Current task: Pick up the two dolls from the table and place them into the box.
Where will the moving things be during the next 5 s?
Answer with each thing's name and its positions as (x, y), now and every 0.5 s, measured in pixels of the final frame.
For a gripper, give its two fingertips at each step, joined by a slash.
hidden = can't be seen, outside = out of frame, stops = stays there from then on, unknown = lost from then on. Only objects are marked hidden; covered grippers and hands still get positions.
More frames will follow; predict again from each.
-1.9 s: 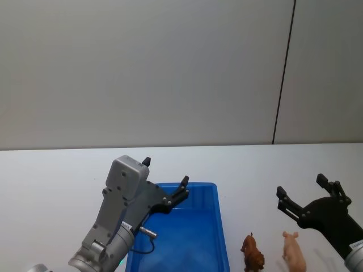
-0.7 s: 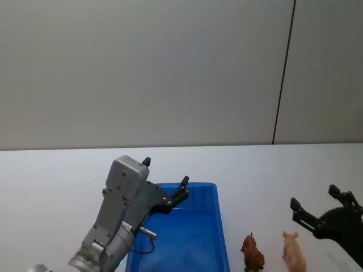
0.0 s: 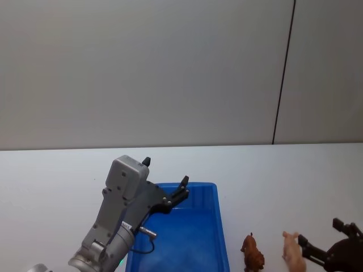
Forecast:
pink toy pig: (294, 253) (294, 253) (294, 253) (290, 252) (289, 222) (271, 197) (234, 198) (195, 227) (164, 251) stops
right gripper: (301, 237)/(335, 220) (292, 253)/(325, 237) (280, 262)/(310, 249) (283, 258)/(299, 249) (283, 228)/(299, 220) (266, 204)/(281, 194) (234, 202)/(249, 190) (213, 211)/(235, 193) (202, 220)/(230, 198) (226, 231)/(256, 208) (238, 248)/(266, 224)

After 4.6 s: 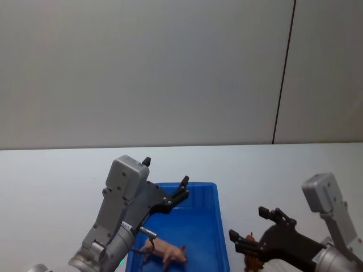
pink toy pig: (164, 251) (164, 251) (164, 251) (164, 251) (164, 251) (164, 251) (164, 251) (163, 261) stops
brown toy lion: (252, 255) (252, 255) (252, 255) (254, 243) (255, 230) (235, 197) (191, 215) (165, 230) stops
left gripper: (148, 159)/(187, 177) (148, 159)/(187, 177) (148, 159)/(187, 177) (148, 159)/(187, 177) (148, 159)/(187, 177) (148, 159)/(187, 177) (148, 159)/(187, 177) (148, 159)/(187, 177) (147, 159)/(186, 178) (133, 168)/(172, 186) (101, 192)/(142, 207)
right gripper: (231, 233)/(261, 210) (239, 252)/(268, 228) (247, 270)/(275, 246) (251, 258)/(272, 239) (255, 245)/(270, 232) (235, 214)/(250, 199) (203, 215)/(224, 198) (199, 224)/(227, 201) (226, 230)/(255, 205) (244, 233)/(272, 210) (249, 234)/(278, 211)

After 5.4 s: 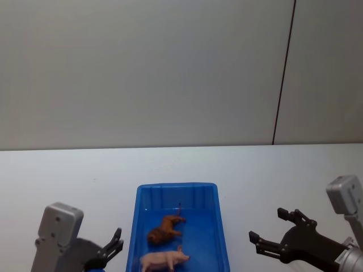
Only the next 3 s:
small blue toy: (94, 271) (94, 271) (94, 271) (94, 271) (104, 240) (129, 226) (157, 234)
left gripper: (78, 215)/(119, 230) (73, 243)/(113, 254) (78, 255)/(109, 263) (83, 268)/(104, 271) (96, 232)/(117, 238) (121, 200)/(143, 211) (146, 184)/(172, 201)

